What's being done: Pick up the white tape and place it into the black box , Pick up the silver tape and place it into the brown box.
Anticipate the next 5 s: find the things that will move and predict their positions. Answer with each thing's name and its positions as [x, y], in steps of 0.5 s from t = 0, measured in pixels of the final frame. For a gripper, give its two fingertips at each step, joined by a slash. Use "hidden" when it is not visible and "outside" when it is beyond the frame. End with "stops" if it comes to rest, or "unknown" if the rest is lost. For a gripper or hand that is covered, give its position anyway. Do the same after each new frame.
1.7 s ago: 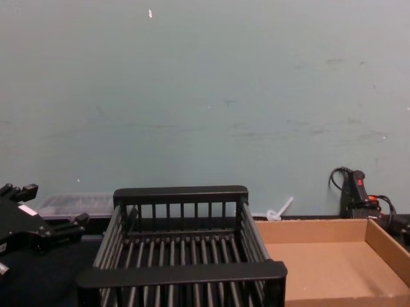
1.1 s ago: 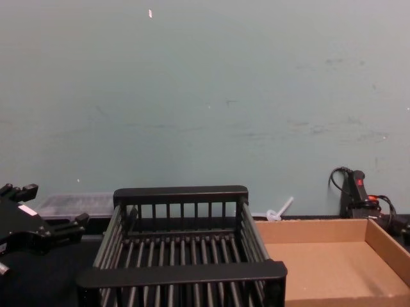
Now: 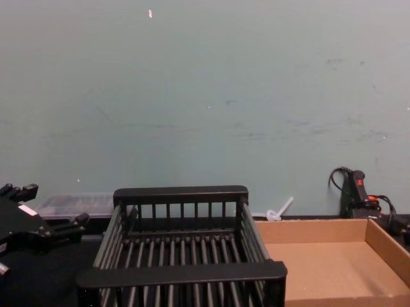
robot's right gripper: [398, 216]/outside [399, 213]/outside [398, 203]/outside [388, 201]/outside [385, 255]/outside outside outside outside outside outside outside

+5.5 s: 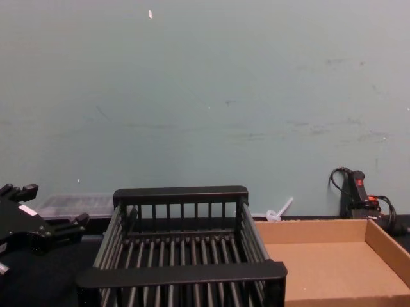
silver tape roll: hidden hidden hidden hidden [392, 271] [373, 218] [351, 210] [341, 231] [338, 258] stops
robot's right gripper: outside outside outside outside [399, 244]/[406, 240] [381, 192]/[388, 189] [355, 190]/[362, 188] [345, 200]/[351, 198] [339, 201]/[355, 196] [330, 203]/[364, 193] [328, 204]/[366, 193]

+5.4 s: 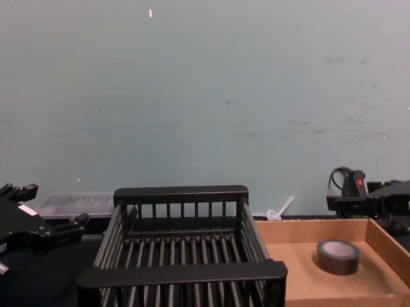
robot's right gripper: [330, 197]/[368, 186] [347, 199]/[385, 184] [363, 261]/[399, 236] outside/[356, 286] outside outside outside outside outside outside outside

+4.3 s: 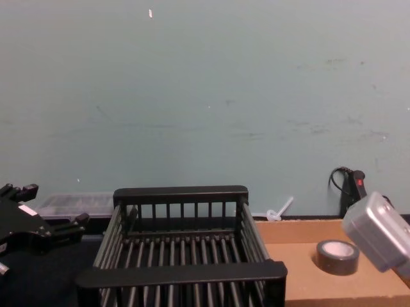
white tape roll: hidden hidden hidden hidden hidden hidden [264, 267] [264, 198] [244, 173] [230, 186] [218, 206]
robot's right gripper: outside outside outside outside outside outside [269, 240]/[272, 236] [275, 156]/[279, 153] [257, 145]/[261, 143] [238, 160]/[242, 158] [231, 184]/[235, 183]

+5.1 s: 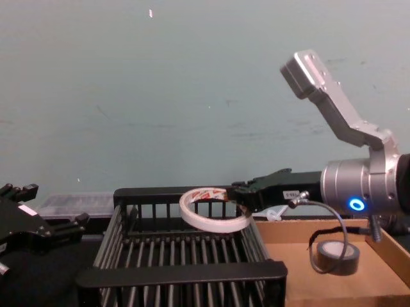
white tape roll: [216, 210] [211, 226] [209, 233] [211, 274] stops
robot's right gripper: [230, 188]/[234, 186] [225, 202]/[228, 200] [223, 209]/[226, 207] [217, 211]/[229, 204] [208, 216]/[236, 200] [206, 217]/[239, 198] [225, 196]/[260, 179] [290, 188]/[328, 171] [334, 208]/[376, 194] [343, 222]/[386, 208] [342, 222]/[386, 207]

